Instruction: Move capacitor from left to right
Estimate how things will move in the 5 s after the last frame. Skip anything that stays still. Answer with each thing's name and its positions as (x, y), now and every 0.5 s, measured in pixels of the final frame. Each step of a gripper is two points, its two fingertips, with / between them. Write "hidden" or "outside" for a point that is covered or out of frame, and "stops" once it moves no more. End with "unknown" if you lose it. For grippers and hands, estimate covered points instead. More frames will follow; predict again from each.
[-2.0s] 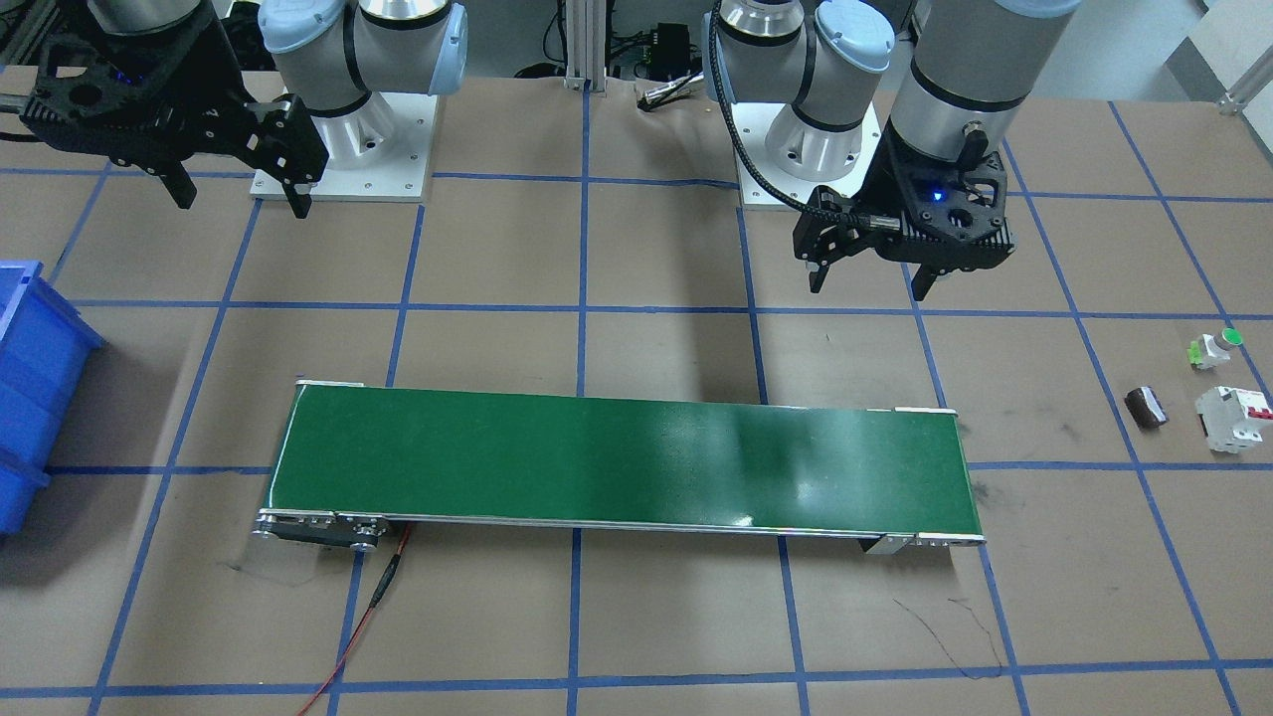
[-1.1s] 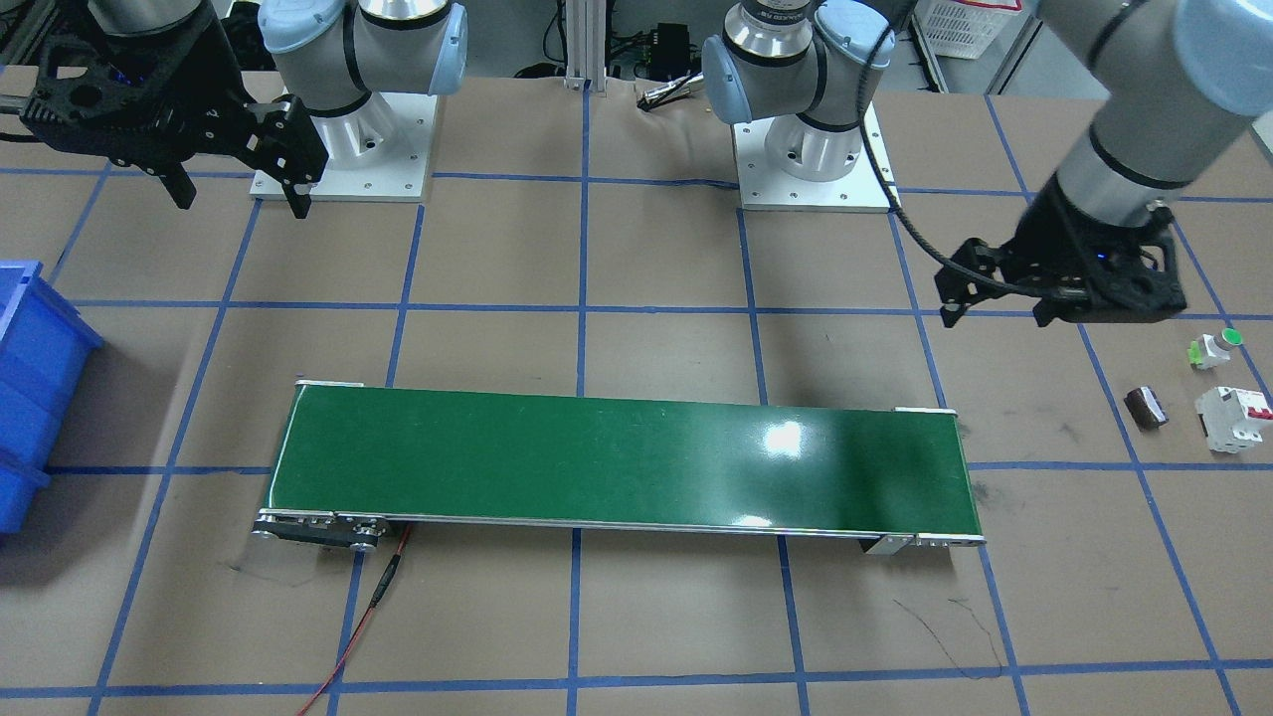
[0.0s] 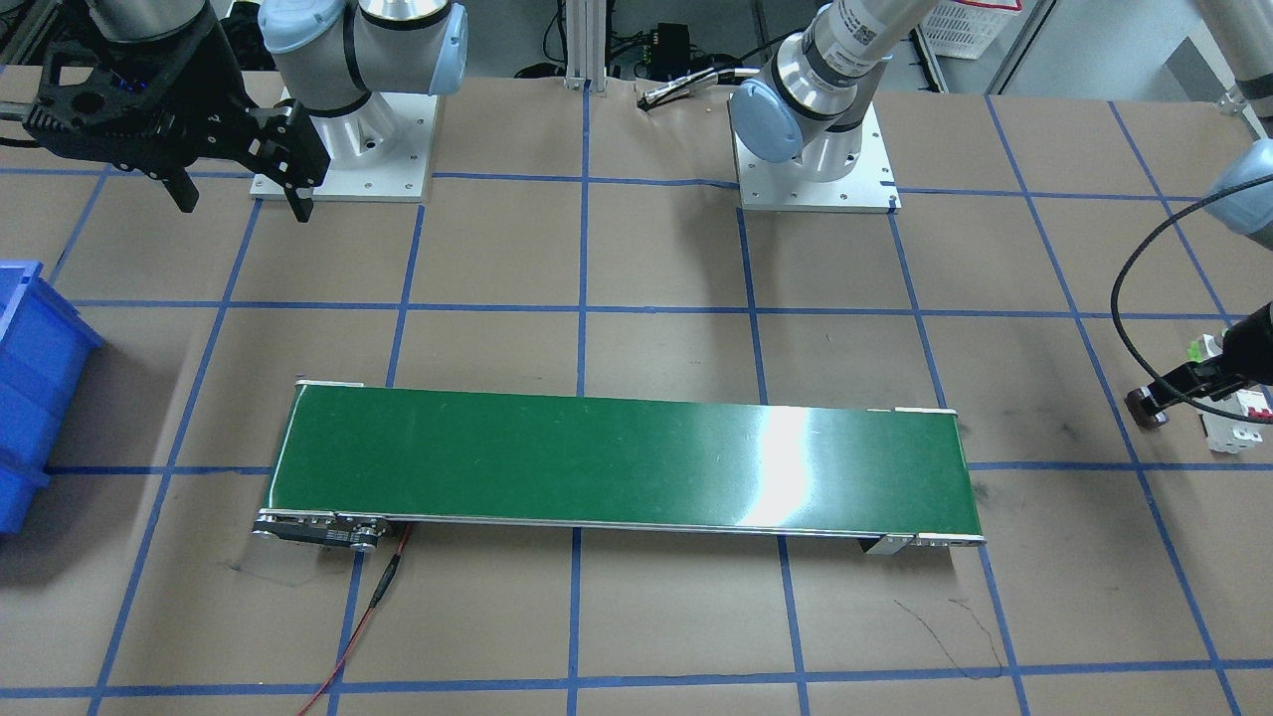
small dark cylindrical capacitor: (1146, 406) (1146, 406) (1146, 406) (1148, 405) (1153, 404) (1155, 405) (1125, 421) (1095, 436) (1025, 455) (964, 471) (948, 479)
robot's left gripper: (1205, 394)/(1146, 408) (1186, 393)/(1132, 407) (1160, 376)/(1108, 390) (1161, 379)/(1109, 394) (1158, 387)/(1117, 400) (1158, 393)/(1137, 398) (1197, 396)/(1171, 399) (1128, 415)/(1097, 414) (1013, 436)/(982, 434) (966, 454)/(937, 450) (949, 462)/(921, 460)

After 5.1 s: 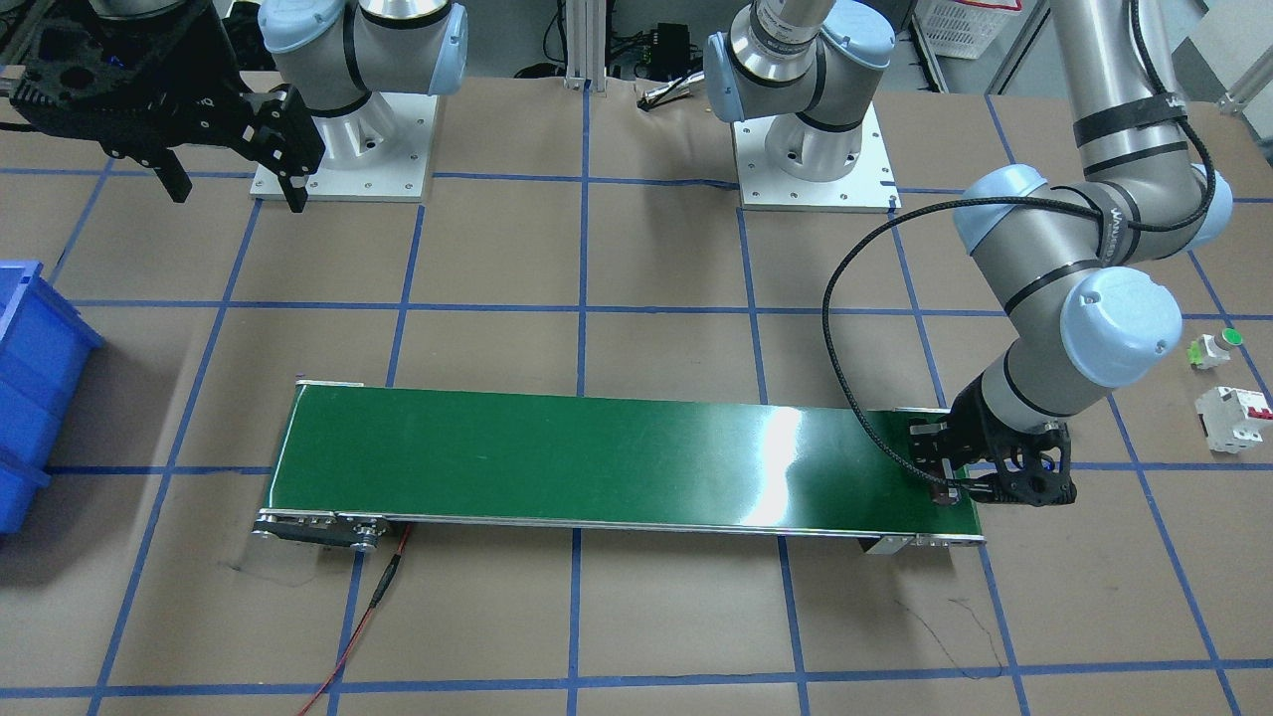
small dark cylindrical capacitor: (943, 481) (930, 480) (887, 477) (836, 474) (789, 471) (751, 470) (713, 470) (673, 467) (632, 465) (592, 463) (554, 461)
robot's left gripper: (944, 462)/(918, 462) (944, 460)/(916, 460) (970, 421)/(895, 421) (976, 320)/(893, 320) (958, 303)/(872, 300) (951, 311)/(866, 307) (947, 317)/(863, 313) (940, 324)/(858, 321) (940, 323)/(858, 321) stops
robot's right gripper: (300, 207)/(193, 198) (299, 207)/(192, 198) (299, 207)/(192, 198) (298, 218)/(191, 209) (319, 332)/(220, 323) (359, 452)/(275, 446) (373, 463)/(292, 457) (412, 463)/(338, 465) (409, 457)/(335, 465) (408, 449)/(334, 460) (398, 450)/(323, 458)

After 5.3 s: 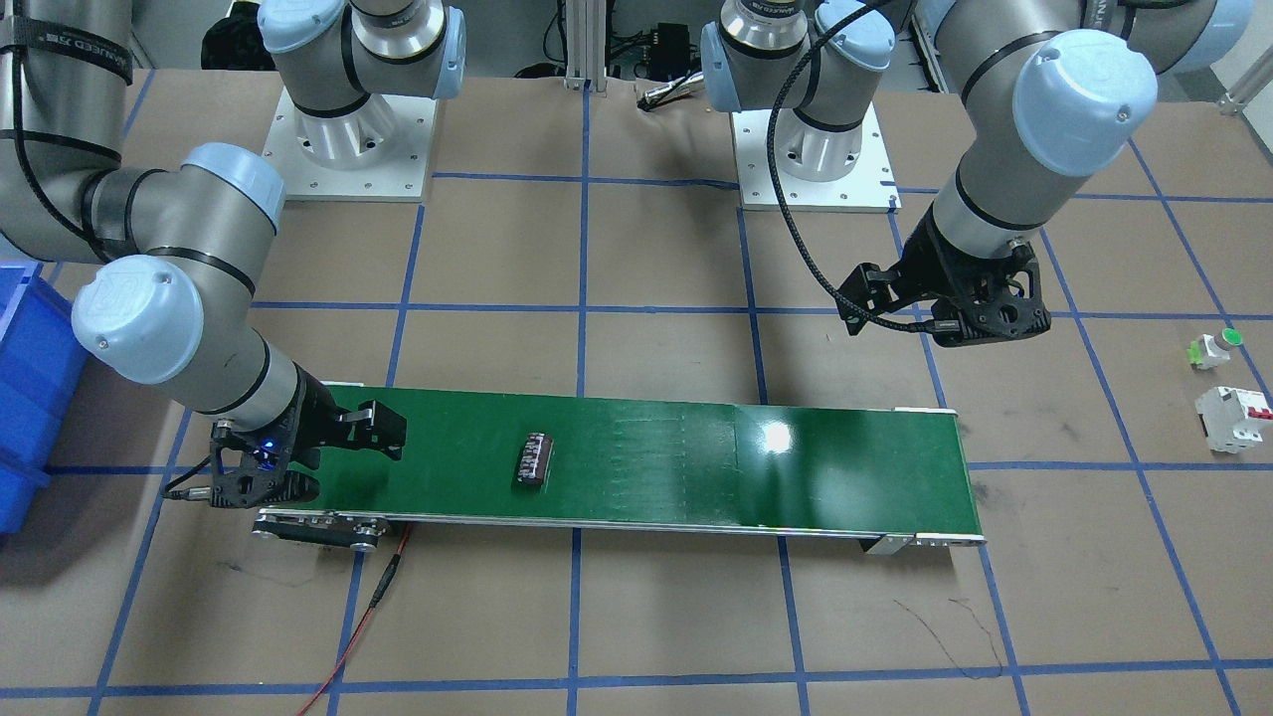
small dark cylindrical capacitor: (533, 459) (495, 459) (461, 456) (424, 454) (386, 453) (344, 451) (262, 448) (211, 445) hidden hidden hidden
robot's left gripper: (931, 318)/(853, 327) (912, 313)/(836, 320) (905, 304)/(828, 308) (883, 300)/(799, 300) stops
robot's right gripper: (399, 450)/(323, 458) (401, 451)/(326, 458) (403, 451)/(328, 458) (404, 452)/(330, 457) (404, 452)/(330, 457) (381, 459)/(325, 462) (321, 455)/(291, 455) (177, 440)/(138, 440) outside outside outside

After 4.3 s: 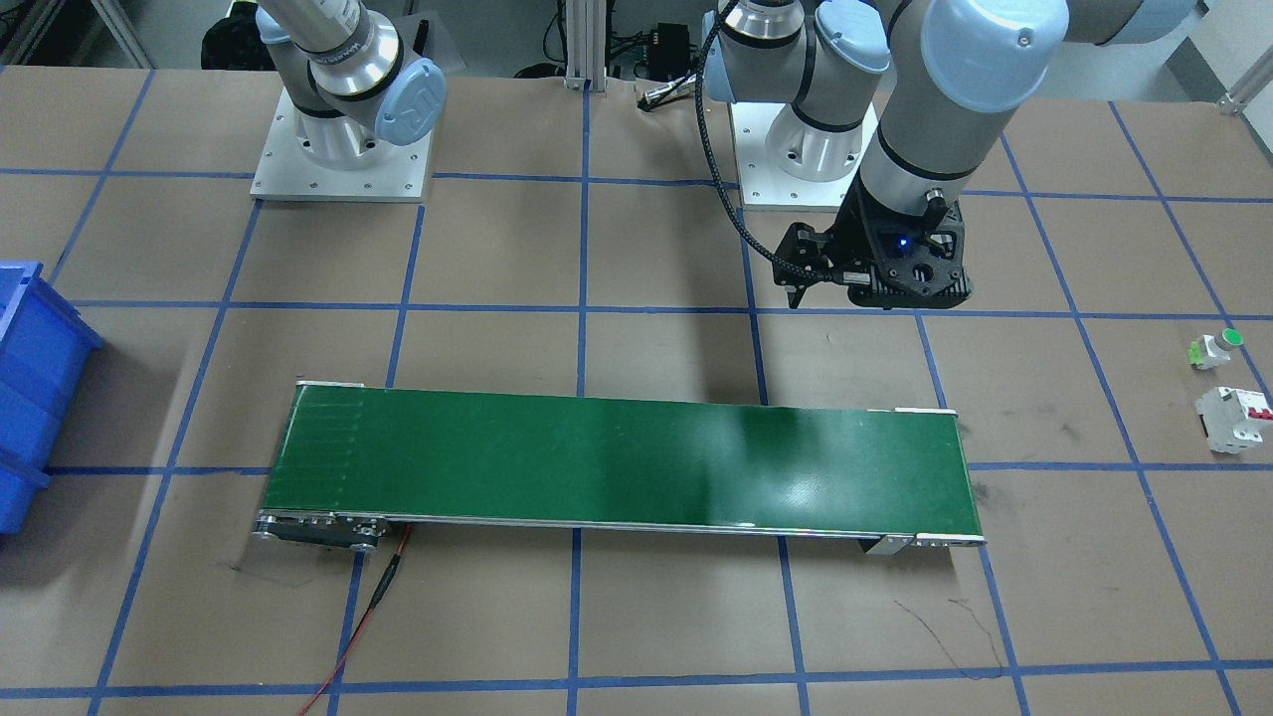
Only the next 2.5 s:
robot's right gripper: outside outside outside outside (152, 279)/(31, 289) (374, 260)/(265, 264)

